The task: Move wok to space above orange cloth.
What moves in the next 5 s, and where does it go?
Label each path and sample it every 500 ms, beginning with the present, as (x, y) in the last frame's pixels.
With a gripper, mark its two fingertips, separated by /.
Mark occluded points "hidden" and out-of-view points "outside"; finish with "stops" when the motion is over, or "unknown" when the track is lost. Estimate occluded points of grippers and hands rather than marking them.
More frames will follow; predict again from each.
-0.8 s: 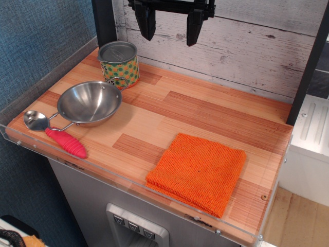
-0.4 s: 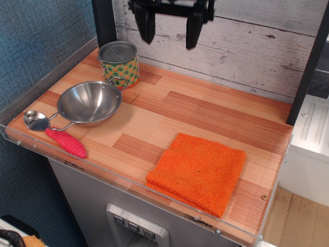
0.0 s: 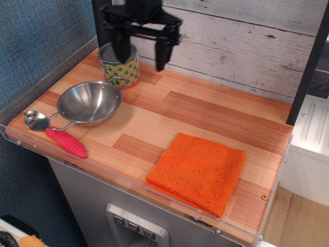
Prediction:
steel wok with two handles: (89, 103) (89, 103) (89, 103) (89, 103) (87, 103) (83, 102) (95, 90) (124, 88) (166, 91) (195, 99) (204, 103)
black robot gripper: (123, 63)/(160, 71) (107, 84)/(142, 93) (91, 105)/(124, 116) (93, 114)/(125, 125) (96, 119)/(114, 129) (98, 114)/(106, 121) (112, 105)/(119, 113) (137, 105)/(143, 113) (171, 111)/(176, 120) (196, 120)/(200, 129) (204, 121)/(209, 131)

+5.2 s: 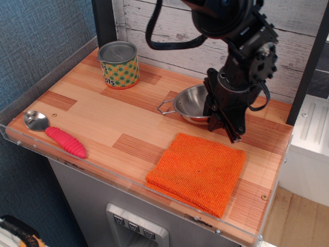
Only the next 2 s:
black robot gripper: (207, 121)/(211, 131) (198, 111)/(213, 138) (187, 91)/(208, 118) (152, 61)/(179, 82) (114, 31)/(145, 44)

